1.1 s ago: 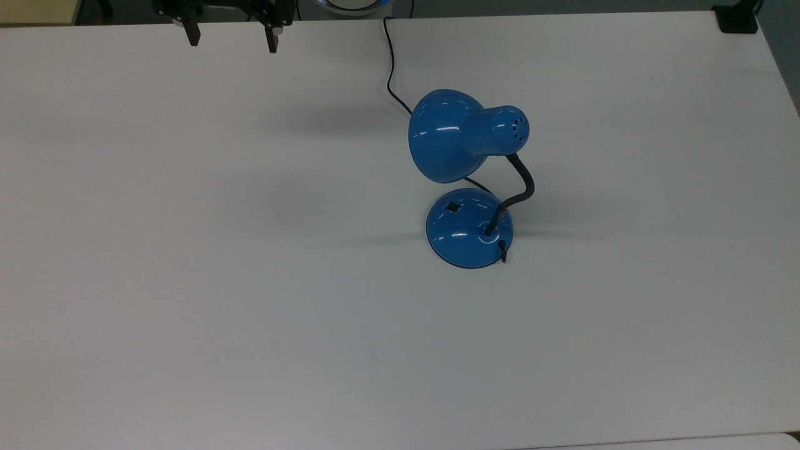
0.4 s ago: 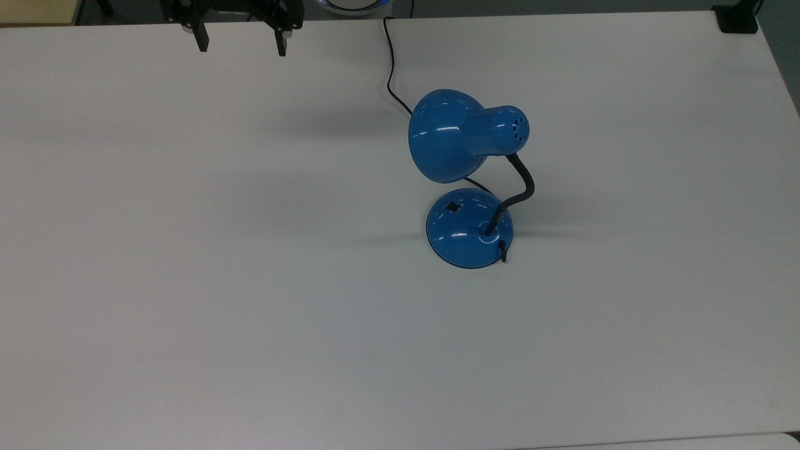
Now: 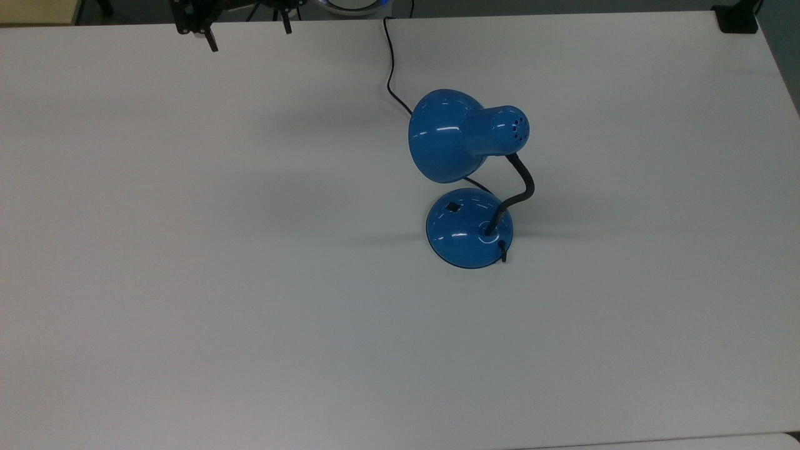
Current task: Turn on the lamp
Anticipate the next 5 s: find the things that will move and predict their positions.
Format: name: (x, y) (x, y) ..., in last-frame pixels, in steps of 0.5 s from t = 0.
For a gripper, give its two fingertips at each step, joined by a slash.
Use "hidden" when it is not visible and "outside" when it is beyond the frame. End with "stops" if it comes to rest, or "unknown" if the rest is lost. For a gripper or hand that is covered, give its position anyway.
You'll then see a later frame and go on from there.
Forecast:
gripper: (217, 47)/(283, 31) (240, 74)/(296, 57) (297, 115)/(312, 112) (376, 137)/(376, 137) (423, 180)/(423, 180) (436, 192)/(436, 192) (447, 198)/(447, 198) (447, 203)/(448, 203) (448, 205)/(449, 205) (455, 208)/(456, 208) (459, 209)/(459, 209)

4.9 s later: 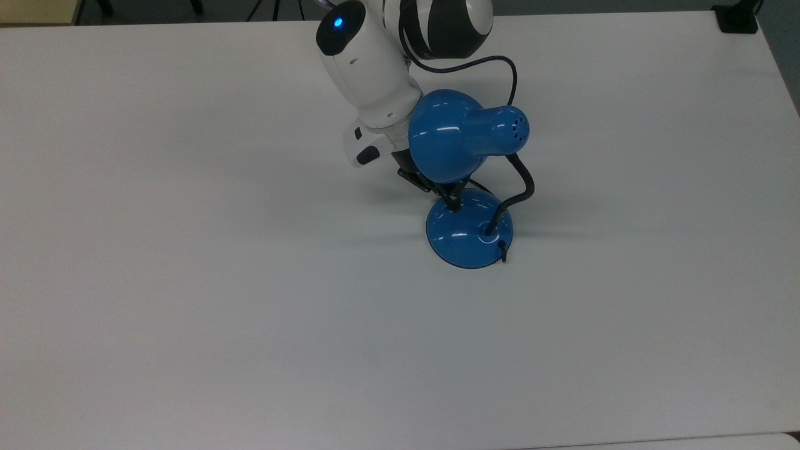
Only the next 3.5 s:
gripper: (458, 208)/(458, 208) (457, 214)/(457, 214) (458, 215)/(458, 215) (458, 216)/(458, 216) (439, 204)/(439, 204) (363, 157)/(372, 159) (256, 122)/(308, 128) (194, 81)/(260, 88)

